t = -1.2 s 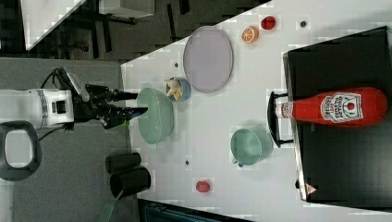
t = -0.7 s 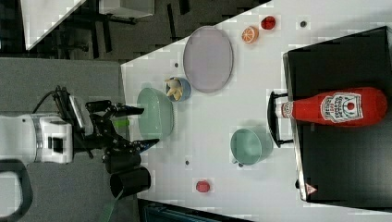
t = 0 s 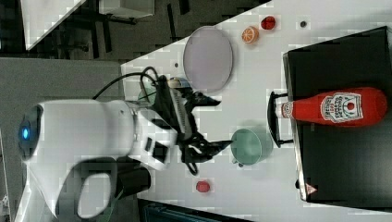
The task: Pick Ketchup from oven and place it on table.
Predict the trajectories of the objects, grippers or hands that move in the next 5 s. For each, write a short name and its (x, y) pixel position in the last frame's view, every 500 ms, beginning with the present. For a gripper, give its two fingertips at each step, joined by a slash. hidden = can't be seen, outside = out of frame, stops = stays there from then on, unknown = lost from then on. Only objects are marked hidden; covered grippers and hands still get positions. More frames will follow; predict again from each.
black robot gripper: (220, 102)/(233, 142) (270, 88)/(283, 135) (322, 100)/(324, 147) (327, 100)/(326, 144) (318, 95)/(316, 136) (217, 77)/(225, 106) (169, 76)/(181, 96) (198, 103)/(208, 117) (222, 114)/(231, 128) (216, 109)/(227, 125) (183, 90)/(197, 110)

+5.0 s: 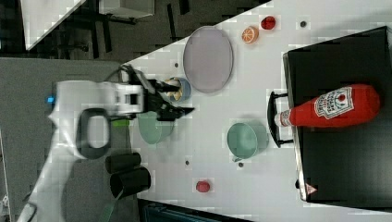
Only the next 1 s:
black robot gripper: (180, 88)/(195, 109) (154, 84)/(169, 107) (127, 80)/(143, 104)

